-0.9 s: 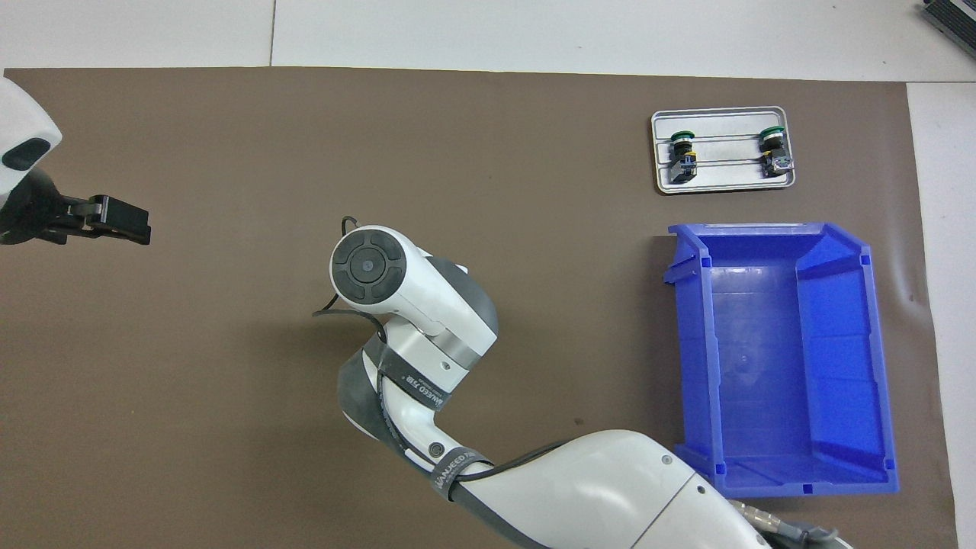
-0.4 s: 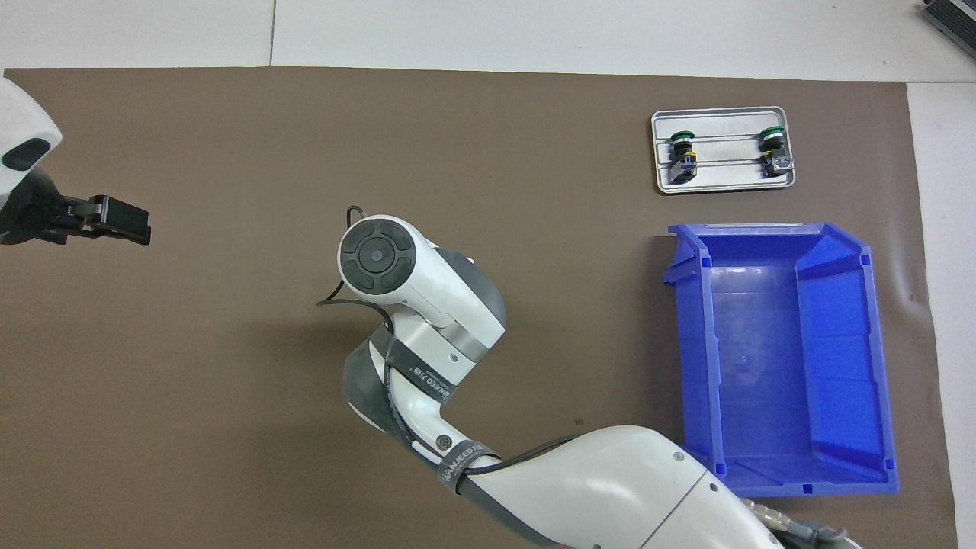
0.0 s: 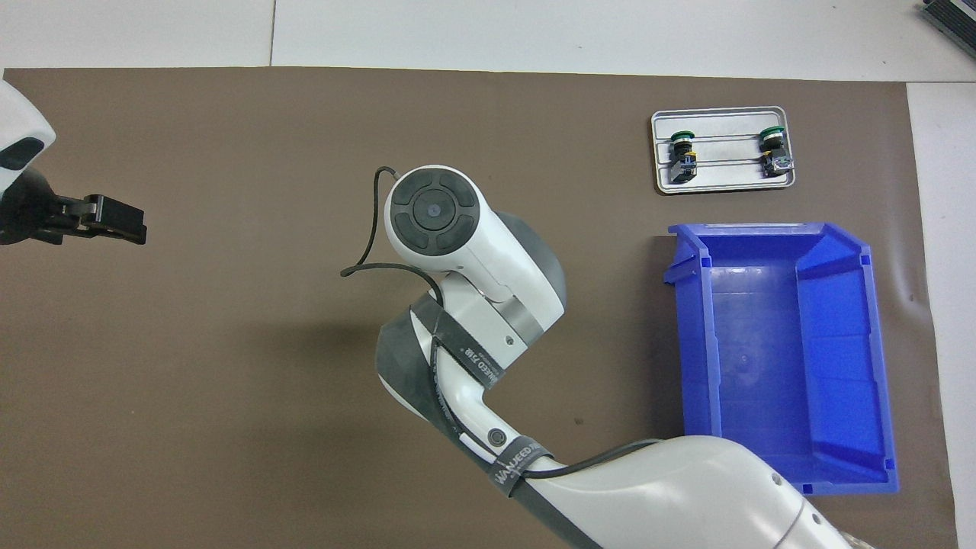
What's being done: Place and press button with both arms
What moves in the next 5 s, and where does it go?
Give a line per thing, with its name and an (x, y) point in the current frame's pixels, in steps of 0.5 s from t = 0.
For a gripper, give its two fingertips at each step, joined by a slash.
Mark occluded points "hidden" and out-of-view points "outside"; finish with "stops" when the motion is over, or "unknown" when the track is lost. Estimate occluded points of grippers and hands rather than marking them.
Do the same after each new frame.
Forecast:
green push button: hidden (584, 253) (656, 259) (761, 272) (791, 278) (771, 276) (751, 276) stops
robot's right gripper: (451, 258)/(438, 238) (542, 262)/(524, 244) (678, 257)/(652, 243) (783, 274)/(753, 268) (822, 271)/(796, 270) (783, 270)/(760, 270) (766, 271)/(744, 272) (780, 267)/(731, 270) (824, 250)/(762, 246) (877, 231)/(803, 224) (897, 225)/(813, 219)

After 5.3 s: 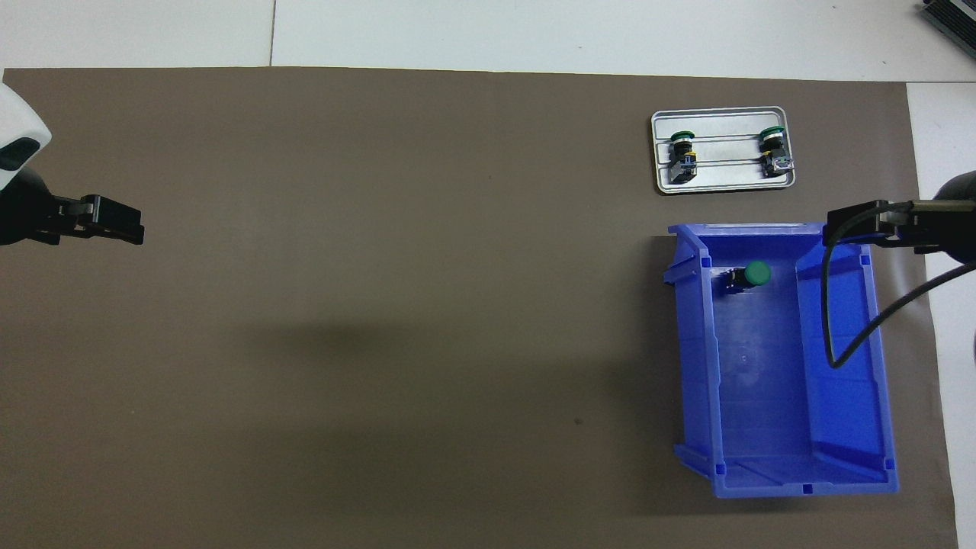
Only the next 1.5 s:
robot's right gripper: (918, 244)/(832, 237) (928, 263)/(842, 254) (922, 268)/(836, 260) (920, 269)/(835, 262)

